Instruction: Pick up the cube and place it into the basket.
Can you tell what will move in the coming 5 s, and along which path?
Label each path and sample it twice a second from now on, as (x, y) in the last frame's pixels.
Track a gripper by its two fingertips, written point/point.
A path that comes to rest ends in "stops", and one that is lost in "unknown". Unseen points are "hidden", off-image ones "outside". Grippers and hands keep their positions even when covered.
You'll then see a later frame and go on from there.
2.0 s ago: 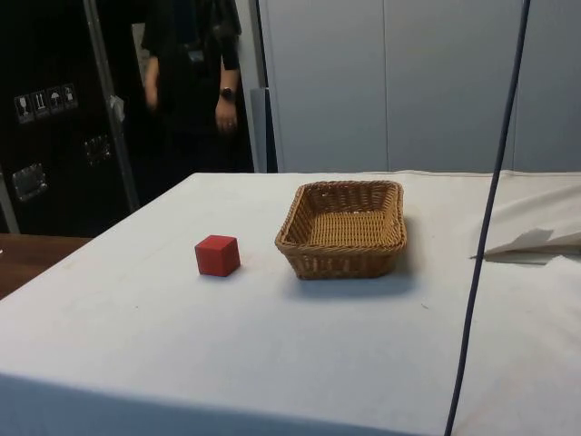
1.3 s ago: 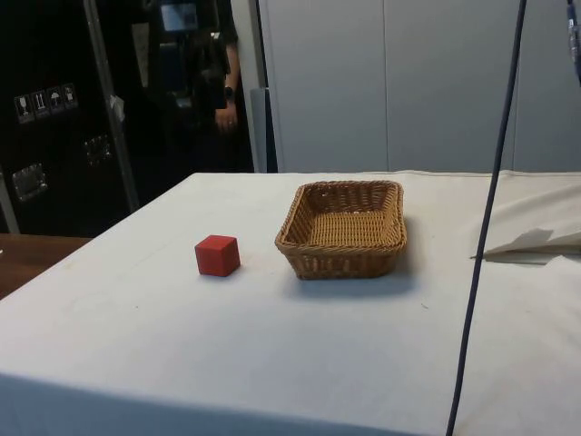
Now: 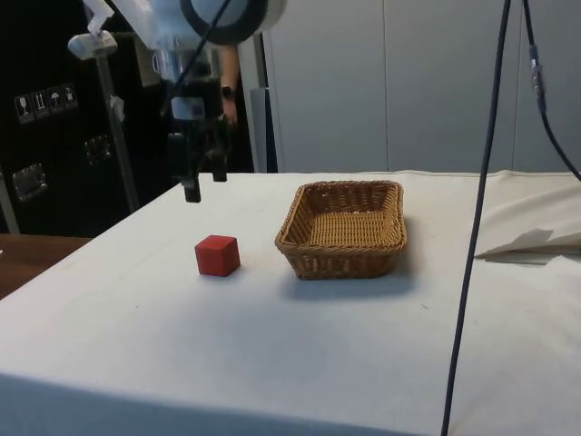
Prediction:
red cube: (218, 255) (218, 255) (218, 255) (218, 255) (219, 254) (219, 248) (213, 223) (209, 195) (213, 172) (237, 167) (261, 161)
black two-finger gripper: (193, 201)/(220, 181) (198, 225)/(224, 203) (203, 250)/(228, 225) (209, 265)/(232, 240) (211, 267)/(229, 244) (212, 261)/(227, 241) (207, 235)/(221, 217) (202, 207)/(218, 190) (206, 185)/(221, 169) (230, 179)/(243, 163) (255, 174)/(266, 158)

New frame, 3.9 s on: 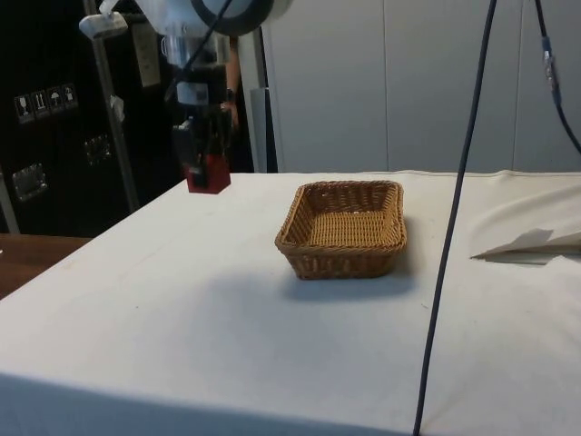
red cube: (208, 173) (232, 168) (256, 163) (280, 157) (307, 169) (332, 181) (347, 191) (347, 208) (348, 215) stops
black two-finger gripper: (201, 186)/(216, 170) (225, 180)/(239, 164) (250, 175)/(261, 159) (275, 169)/(284, 154) (304, 182)/(310, 165) (331, 194)/(333, 176) (347, 205)/(347, 186) (347, 221)/(347, 202) (346, 227)/(347, 205) (343, 221)/(345, 198) (338, 197)/(341, 177)

